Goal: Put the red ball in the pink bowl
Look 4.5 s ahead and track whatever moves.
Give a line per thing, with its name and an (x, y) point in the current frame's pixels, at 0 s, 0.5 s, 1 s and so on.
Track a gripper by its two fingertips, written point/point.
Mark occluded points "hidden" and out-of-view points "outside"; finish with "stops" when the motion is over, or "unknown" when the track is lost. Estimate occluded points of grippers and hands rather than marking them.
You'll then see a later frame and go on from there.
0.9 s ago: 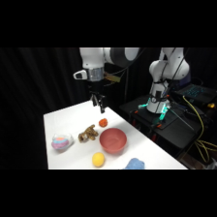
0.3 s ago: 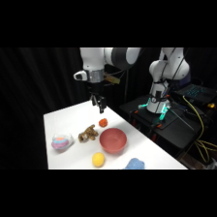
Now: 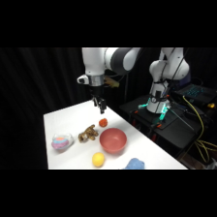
red spiky ball: (103, 123) (103, 123) (103, 123) (103, 123) (103, 123) (102, 123) (101, 120) (105, 122) (112, 126) (114, 134)
robot gripper: (102, 113)/(95, 106) (107, 114)/(102, 107) (110, 119)/(105, 113) (109, 122)/(105, 117) (108, 125)/(105, 120) (107, 124)/(104, 120) (105, 120)/(103, 118) (109, 121)/(107, 119) (116, 125)/(113, 122) (119, 127)/(114, 122)

